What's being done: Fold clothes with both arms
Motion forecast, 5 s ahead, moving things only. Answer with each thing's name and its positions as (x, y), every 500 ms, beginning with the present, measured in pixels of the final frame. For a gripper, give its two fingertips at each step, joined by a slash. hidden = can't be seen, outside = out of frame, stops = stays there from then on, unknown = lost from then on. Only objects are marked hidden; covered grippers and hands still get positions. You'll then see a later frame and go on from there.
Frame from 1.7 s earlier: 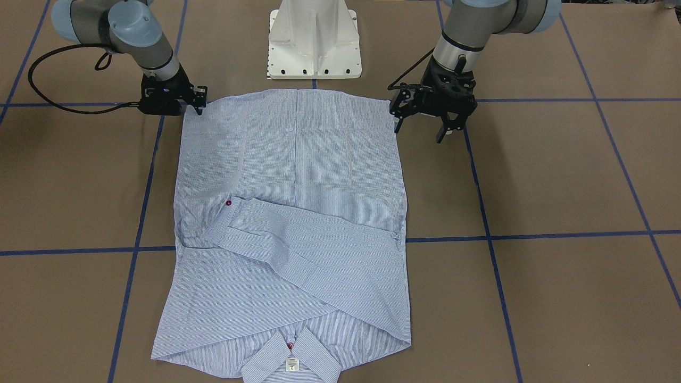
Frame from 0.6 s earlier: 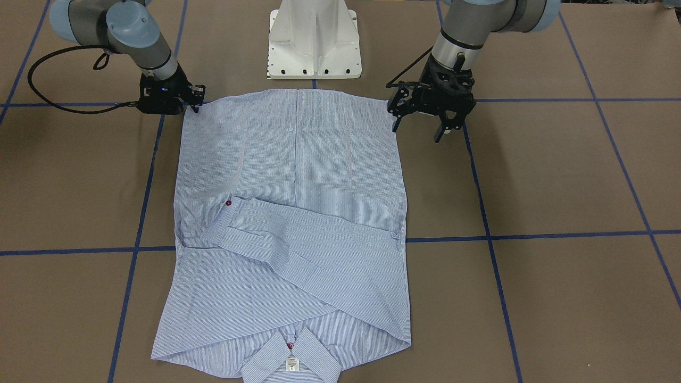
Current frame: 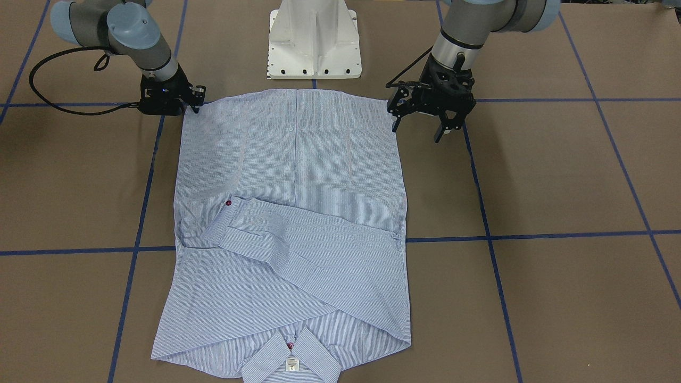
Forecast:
robot's left gripper: (433, 141)/(395, 131) (433, 141)/(395, 131) (434, 141)/(396, 132) (429, 130)/(393, 126) (406, 104)/(375, 105) (398, 97)/(373, 100) (396, 100)/(376, 102) (397, 101)/(379, 104) (394, 102)/(376, 106) (391, 104)/(376, 107) (388, 105)/(379, 106)
robot's right gripper: (197, 111)/(183, 110) (192, 110)/(189, 110) (194, 107)/(194, 107) (201, 100)/(200, 100) stops

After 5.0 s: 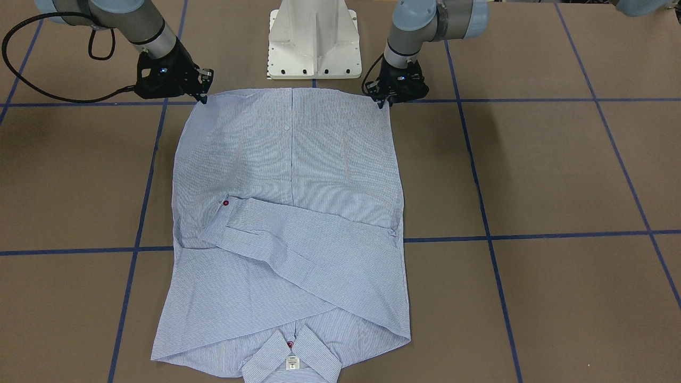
light blue striped shirt: (289, 233) (291, 230) (293, 227) (295, 224) (304, 205) (309, 191) (314, 180) (317, 171) stops
robot's left gripper: (388, 105)/(379, 106) (384, 105)/(382, 105) (385, 104)/(385, 104) (396, 82)/(395, 82) (412, 67)/(411, 67) (418, 41)/(417, 41) (417, 31)/(417, 31) (417, 48)/(416, 48) (421, 60)/(421, 60) (424, 61)/(423, 61) (431, 61)/(430, 61)
robot's right gripper: (205, 102)/(205, 102) (205, 102)/(204, 102) (212, 99)/(211, 99) (215, 85)/(215, 86) (213, 68)/(213, 68) (213, 46)/(212, 46) (214, 39)/(213, 39) (210, 55)/(209, 55) (203, 67)/(203, 67) stops

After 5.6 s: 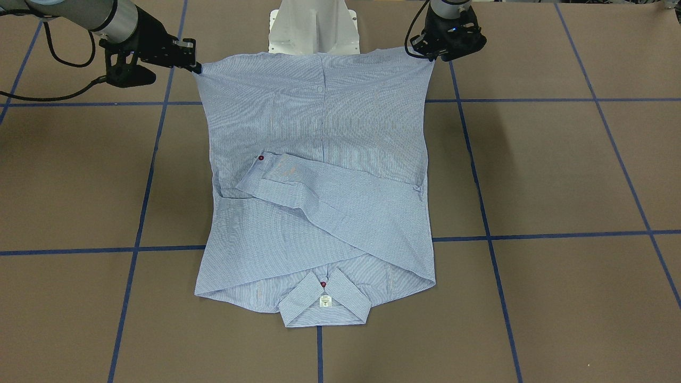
light blue striped shirt: (318, 180) (318, 186) (318, 194) (319, 206) (319, 218) (319, 226) (318, 233) stops
robot's left gripper: (431, 59)/(431, 59) (423, 61)/(423, 62) (433, 73)/(433, 73) (440, 106)/(439, 106) (454, 133)/(453, 133) (460, 169)/(460, 169) (451, 207)/(450, 207) (452, 229)/(452, 229) (451, 243)/(450, 243) (458, 251)/(458, 251) (461, 254)/(461, 254)
robot's right gripper: (200, 71)/(199, 71) (198, 74)/(198, 74) (198, 93)/(197, 93) (191, 120)/(191, 121) (183, 149)/(183, 149) (175, 176)/(174, 176) (183, 205)/(182, 205) (189, 227)/(189, 227) (189, 242)/(189, 241) (190, 254)/(189, 254) (189, 261)/(189, 261)

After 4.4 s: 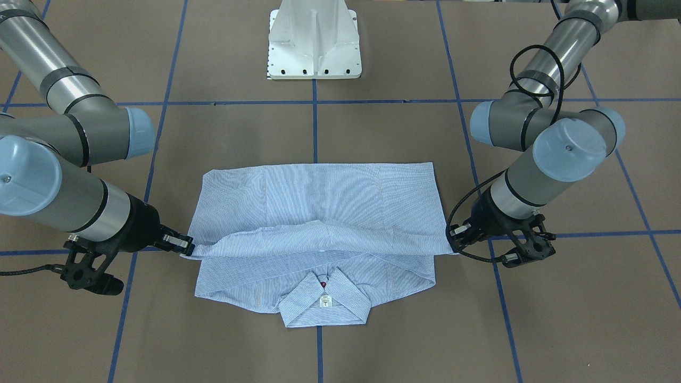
light blue striped shirt: (319, 237) (319, 238) (319, 238) (319, 238) (319, 238) (319, 238) (319, 238) (316, 234) (295, 208) (274, 182) (254, 156)
robot's left gripper: (457, 250)/(456, 250) (462, 254)/(461, 254) (459, 255)/(459, 255) (466, 253)/(450, 257) (479, 248)/(444, 254) (480, 239)/(445, 245) stops
robot's right gripper: (190, 252)/(189, 252) (189, 261)/(188, 260) (194, 261)/(192, 260) (195, 262)/(168, 255) (196, 217)/(161, 212) (219, 182)/(186, 180) (228, 179)/(197, 177) (221, 176)/(213, 176) (214, 164)/(213, 164) (198, 101)/(198, 101) (196, 62)/(195, 62)

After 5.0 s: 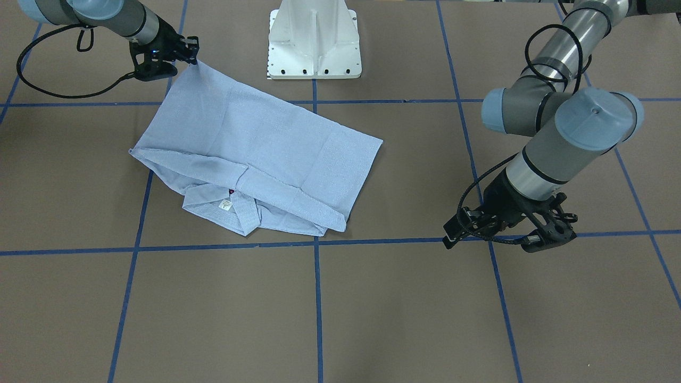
light blue striped shirt: (254, 156) (253, 155) (252, 154) (252, 154) (252, 154) (252, 154) (252, 154) (264, 162) (281, 172) (288, 188) (292, 205)
robot's left gripper: (481, 238)/(446, 244) (468, 227)/(433, 231) (421, 177)/(388, 176) (379, 138)/(350, 142) (375, 135)/(348, 140) (376, 137)/(351, 142) (368, 140)/(359, 142) (372, 153)/(372, 153) (389, 198)/(388, 199) (382, 254)/(382, 254) (364, 287)/(363, 287)
robot's right gripper: (196, 63)/(195, 63) (201, 54)/(192, 56) (212, 86)/(180, 94) (219, 99)/(185, 110) (222, 100)/(188, 111) (222, 100)/(187, 111) (221, 100)/(186, 111) (218, 100)/(184, 112) (216, 102)/(181, 114) (213, 104)/(178, 115) (210, 105)/(175, 116)

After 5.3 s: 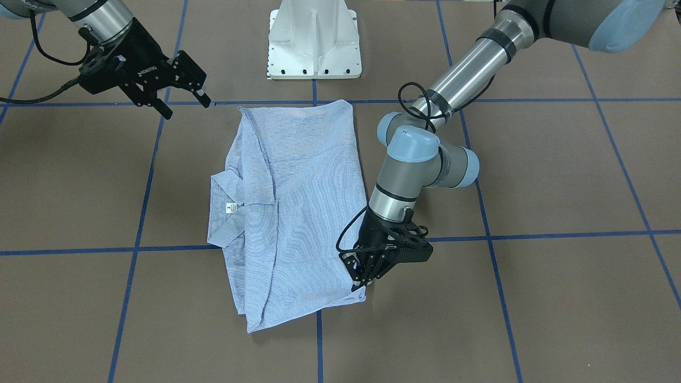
light blue striped shirt: (295, 215) (299, 223) (300, 226) stops
robot's left gripper: (357, 293)/(356, 293) (357, 305)/(357, 305) (373, 309)/(350, 311) (411, 277)/(375, 280) (444, 226)/(406, 226) (447, 194)/(410, 190) (444, 192)/(407, 187) (439, 191)/(403, 187) stops
robot's right gripper: (208, 106)/(173, 117) (207, 108)/(172, 118) (209, 117)/(173, 126) (225, 136)/(185, 146) (254, 169)/(211, 177) (274, 192)/(235, 200) (285, 193)/(248, 201) (281, 193)/(245, 200) (275, 194)/(239, 200) (268, 196)/(231, 202) (252, 198)/(214, 204)

